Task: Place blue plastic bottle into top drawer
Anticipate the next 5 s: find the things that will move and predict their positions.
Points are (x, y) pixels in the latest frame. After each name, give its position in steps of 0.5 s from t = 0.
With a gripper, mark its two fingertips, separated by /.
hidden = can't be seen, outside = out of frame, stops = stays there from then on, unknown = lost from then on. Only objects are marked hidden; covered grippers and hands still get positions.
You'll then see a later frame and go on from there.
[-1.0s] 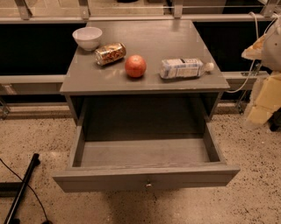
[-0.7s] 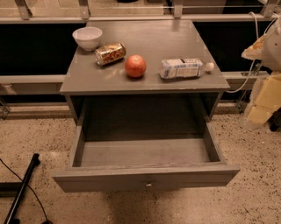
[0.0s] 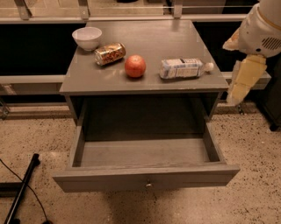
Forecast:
clear plastic bottle with blue and white label: (186, 69) (186, 69) (186, 69) (186, 69) (186, 70) (187, 72) (187, 72) (186, 73) (184, 77) (180, 95) (175, 116)
robot gripper with yellow fingers: (231, 102)/(224, 47) (207, 91)/(201, 49) (192, 84)/(186, 49) (188, 83)/(183, 49) (185, 81)/(182, 56) (184, 79)/(182, 63) (184, 79)/(182, 63) (183, 80)/(181, 64) (182, 84)/(180, 66) (178, 102)/(176, 84) (174, 124)/(171, 106)

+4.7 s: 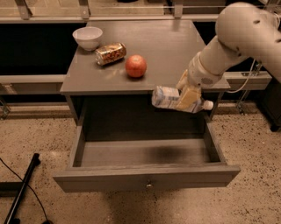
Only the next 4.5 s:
clear plastic bottle with blue and white label: (181, 100) (173, 123) (168, 135) (165, 141) (162, 148) (161, 147) (159, 145) stops
robot gripper with yellow fingers: (179, 109)/(177, 89) (172, 132)/(168, 115) (167, 144)/(163, 127) (164, 150)/(160, 134) (162, 155)/(158, 140) (161, 154)/(157, 139) (162, 157)/(156, 131) (164, 161)/(155, 123) (166, 161)/(154, 118) (167, 160)/(153, 113)

